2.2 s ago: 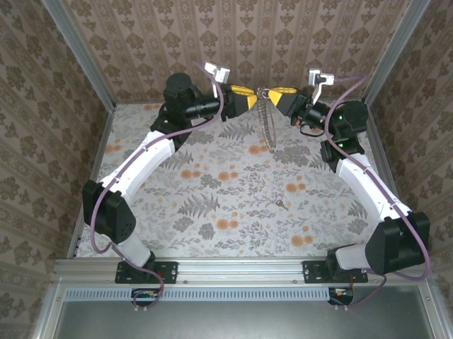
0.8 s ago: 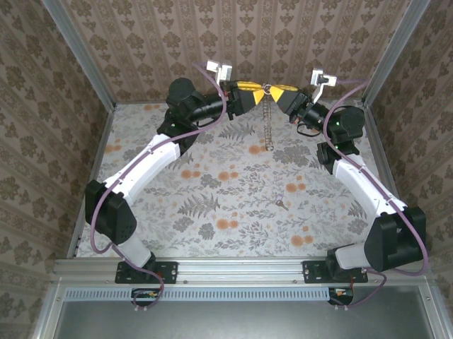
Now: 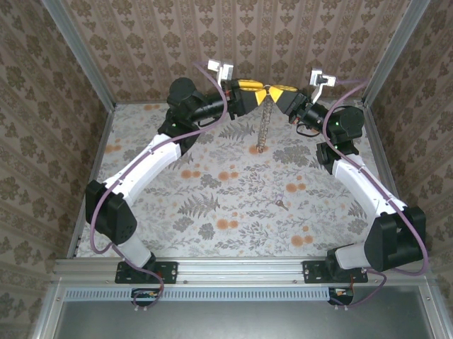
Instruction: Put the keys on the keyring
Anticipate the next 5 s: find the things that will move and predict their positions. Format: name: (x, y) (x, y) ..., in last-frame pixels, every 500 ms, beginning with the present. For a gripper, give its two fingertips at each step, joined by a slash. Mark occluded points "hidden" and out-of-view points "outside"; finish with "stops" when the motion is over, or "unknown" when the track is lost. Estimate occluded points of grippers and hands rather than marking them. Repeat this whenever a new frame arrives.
metal hoop with keyrings: (265, 119) (263, 119) (263, 118) (265, 119) (269, 131) (268, 134) (265, 137) (256, 139) (245, 142) (238, 145) (234, 148)
robot's left gripper: (262, 87)/(265, 92) (263, 87)/(265, 92) (266, 91)/(266, 92) (267, 92)/(267, 92) (267, 104)/(267, 104) (262, 108)/(262, 108) (262, 110)/(262, 110) (253, 120)/(253, 120) (242, 123)/(242, 123) (235, 123)/(235, 123) (233, 123)/(233, 123)
robot's right gripper: (271, 88)/(271, 88) (271, 89)/(271, 88) (271, 89)/(271, 88) (271, 89)/(271, 88) (285, 91)/(288, 90) (291, 125)/(296, 128) (289, 134)/(296, 138) (289, 165)/(296, 169) (278, 192)/(284, 194) (274, 193)/(280, 194) (267, 198)/(272, 199)

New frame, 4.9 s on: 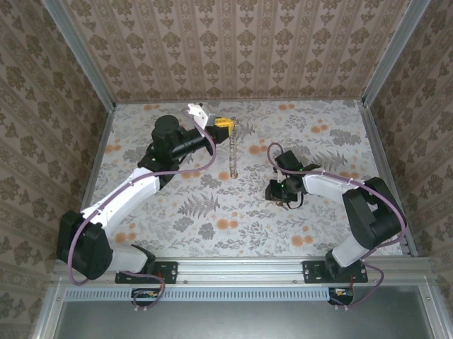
metal hoop with keyrings: (234, 148) (234, 147) (228, 139) (223, 142) (221, 141) (219, 139) (219, 140) (221, 142) (224, 143) (229, 142) (236, 140)
key with purple tag: (281, 202) (281, 202) hidden hidden hidden hidden hidden hidden hidden hidden (272, 144)
robot's left gripper: (233, 123)/(233, 123) (231, 124)/(231, 124) (225, 123)/(225, 123) (218, 123)/(218, 123) (212, 120)/(212, 120) (212, 121)/(212, 121) (212, 121)/(212, 121) (214, 122)/(214, 122) (216, 123)/(216, 123) (218, 119)/(218, 119) (234, 118)/(234, 118)
robot's right gripper: (268, 197)/(274, 198) (269, 191)/(277, 193) (274, 198)/(282, 199) (269, 200)/(276, 200) (271, 202)/(277, 201) (272, 203)/(277, 202) (272, 202)/(277, 202) (274, 203)/(278, 203) (276, 203)/(277, 203) (278, 182)/(279, 182) (275, 129)/(275, 129)

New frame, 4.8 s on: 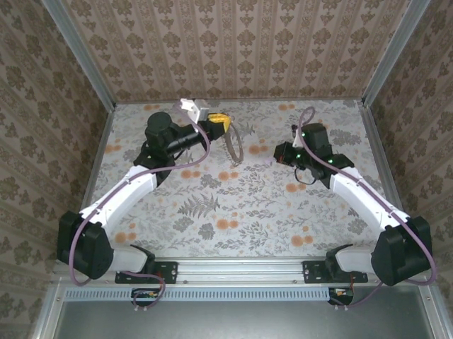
metal hoop with keyrings: (234, 141) (239, 139) (247, 141) (253, 143) (256, 145) (260, 148) stops
key with purple tag: (270, 160) (275, 119) (275, 121) (273, 124) (269, 127) (265, 131) stops
robot's left gripper: (229, 119)/(229, 119) (240, 117)/(240, 117) (250, 119)/(250, 119) (255, 124)/(255, 124) (257, 126)/(257, 126) stops
robot's right gripper: (275, 152)/(275, 152) (276, 112)/(276, 112) (279, 109)/(279, 109) (271, 120)/(271, 120) (266, 126)/(266, 126) (266, 124)/(267, 123) (264, 123)/(265, 123) (264, 122)/(264, 122) (264, 121)/(264, 121) (265, 122)/(265, 121) (267, 124)/(267, 124)

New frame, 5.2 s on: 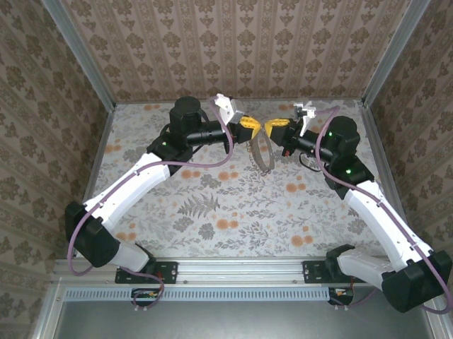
metal hoop with keyrings: (261, 149) (261, 145) (259, 140) (259, 137) (260, 137) (261, 138) (258, 137) (260, 134) (263, 132) (260, 137) (258, 138)
key with purple tag: (265, 131) (265, 126) (264, 121) (263, 119) (262, 119) (261, 118) (260, 117) (266, 117) (268, 116) (262, 120) (260, 121)
robot's left gripper: (260, 127)/(260, 127) (259, 121)/(259, 121) (259, 112)/(259, 112) (259, 110)/(259, 110) (259, 110)/(259, 110) (259, 110)/(259, 110) (259, 109)/(259, 109) (253, 103)/(258, 110) (230, 85)/(238, 96) (240, 94)/(243, 96) (246, 101)/(247, 102)
robot's right gripper: (266, 124)/(267, 124) (266, 121)/(266, 121) (266, 116)/(266, 116) (266, 114)/(266, 113) (265, 114)/(267, 113) (263, 113)/(264, 112) (263, 112)/(263, 112) (269, 110)/(269, 110) (269, 108)/(269, 108) (262, 113)/(262, 113) (260, 114)/(260, 114)

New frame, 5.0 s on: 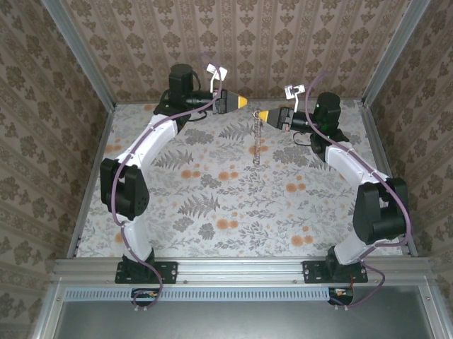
metal hoop with keyrings: (258, 138) (255, 138) (253, 138) (253, 139) (255, 139) (255, 136) (252, 132) (252, 130) (252, 129) (251, 129) (245, 131)
key with purple tag: (260, 121) (259, 121) (259, 121) (258, 121) (258, 121) (260, 119) (259, 116) (257, 115) (258, 114) (257, 114) (251, 118)
robot's left gripper: (246, 101)/(247, 102) (248, 104)/(249, 105) (252, 110)/(253, 110) (255, 112)/(256, 113) (256, 114)/(256, 114) (255, 110)/(255, 110) (255, 108)/(255, 108) (255, 107)/(255, 107) (255, 107)/(255, 107) (253, 104)/(253, 104) (251, 107)/(251, 107)
robot's right gripper: (260, 114)/(260, 114) (259, 112)/(259, 112) (257, 113)/(257, 113) (256, 113)/(256, 113) (256, 112)/(258, 111) (269, 118)/(272, 117) (260, 124)/(265, 122) (258, 118)/(262, 117) (257, 120)/(257, 120) (253, 124)/(254, 124) (248, 127)/(248, 127)

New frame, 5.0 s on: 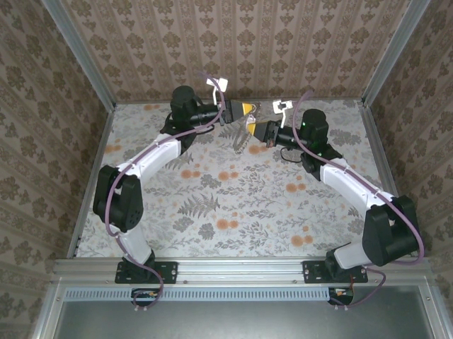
robot's left gripper: (251, 107)/(251, 107) (248, 102)/(248, 102) (246, 99)/(246, 99) (246, 98)/(246, 98) (246, 98)/(246, 98) (246, 97)/(246, 97) (245, 97)/(245, 97) (226, 92)/(229, 91) (223, 95)/(226, 96) (228, 101)/(229, 102) (234, 107)/(235, 108)
robot's right gripper: (248, 127)/(248, 127) (259, 123)/(262, 122) (256, 102)/(259, 103) (254, 94)/(256, 96) (251, 94)/(252, 95) (250, 95)/(251, 96) (249, 96)/(249, 96) (249, 98)/(249, 98) (246, 101)/(246, 101) (243, 107)/(243, 107) (242, 108)/(242, 108)

